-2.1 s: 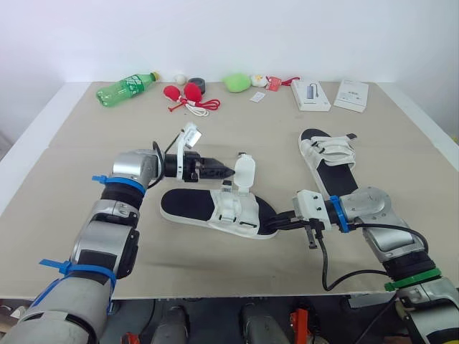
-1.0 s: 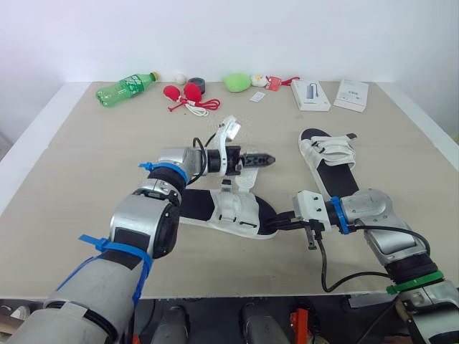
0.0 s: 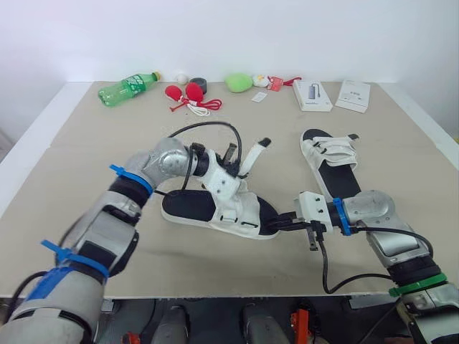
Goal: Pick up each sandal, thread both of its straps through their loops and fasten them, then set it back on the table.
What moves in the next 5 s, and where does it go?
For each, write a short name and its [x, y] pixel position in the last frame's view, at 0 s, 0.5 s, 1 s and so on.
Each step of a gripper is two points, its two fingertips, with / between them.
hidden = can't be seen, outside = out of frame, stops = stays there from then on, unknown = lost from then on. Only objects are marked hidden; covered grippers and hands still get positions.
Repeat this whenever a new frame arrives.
left gripper: [245, 176]/[242, 178] [263, 158]/[260, 161] [263, 170]/[253, 175] [250, 162]/[237, 184] [220, 224]/[221, 218] [228, 272]/[227, 238] [239, 266]/[236, 246] [235, 251]/[232, 245] [249, 215]/[246, 212] [254, 219]/[252, 217] [262, 209]/[260, 206]

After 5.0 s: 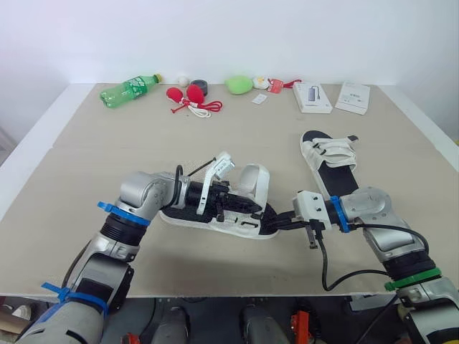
left gripper: [262, 209]/[260, 206] [259, 216]/[256, 214] [256, 223]/[254, 221] [255, 227]/[253, 223] [257, 221]/[253, 211] [260, 214]/[254, 199] [256, 210]/[250, 199] [252, 215]/[247, 208] [252, 222]/[249, 217] [254, 220]/[251, 215] [216, 249]/[224, 228]

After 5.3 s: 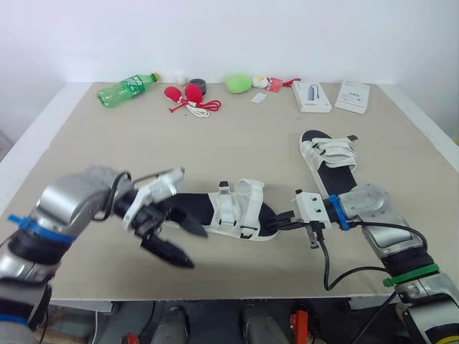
white sandal with black insole: [219, 214] [220, 213] [226, 208] [227, 206] stops
left gripper: [194, 266]/[208, 236] [237, 267]/[235, 234] [245, 259]/[240, 227] [251, 255]/[244, 228] [249, 240]/[248, 236] [244, 244]/[243, 239] [233, 264]/[233, 260] [228, 281]/[227, 276] [214, 280]/[219, 267] [191, 277]/[206, 249] [231, 243]/[218, 250]

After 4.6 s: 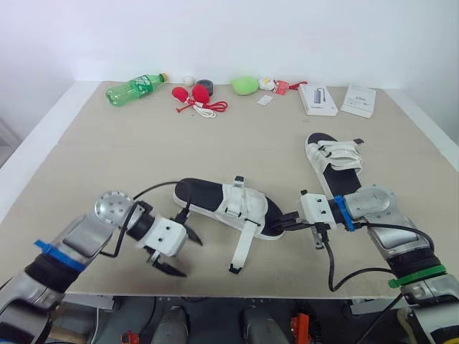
left gripper: [186, 276]/[203, 245] [242, 235]/[222, 252] [254, 242]/[233, 255] [257, 246]/[243, 255] [264, 222]/[255, 226] [271, 199]/[266, 198] [270, 188]/[266, 183] [263, 185]/[258, 177] [257, 182]/[249, 172] [263, 173]/[257, 161] [264, 179]/[261, 177]

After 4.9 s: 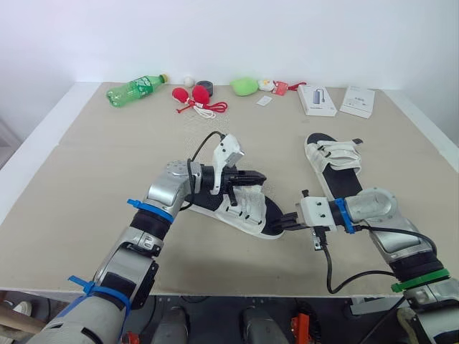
white sandal with black insole: [230, 206] [230, 206] [230, 206] [231, 207] [232, 208] [232, 209] [232, 209] [232, 209] [223, 186] [213, 164] [186, 150]
left gripper: [267, 178]/[264, 176] [251, 180]/[249, 178] [217, 208]/[215, 205] [202, 216]/[200, 213] [214, 194]/[212, 191] [222, 198]/[219, 194] [213, 208]/[222, 183] [229, 197]/[242, 173] [222, 175]/[229, 159] [214, 153]/[217, 145] [181, 132]/[178, 129]
right gripper: [270, 226]/[274, 224] [271, 226]/[275, 224] [272, 226]/[275, 224] [273, 224]/[278, 215] [277, 219]/[285, 193] [298, 226]/[306, 193] [301, 226]/[311, 193] [299, 224]/[309, 191] [296, 220]/[307, 188] [294, 217]/[305, 185] [286, 209]/[298, 179]

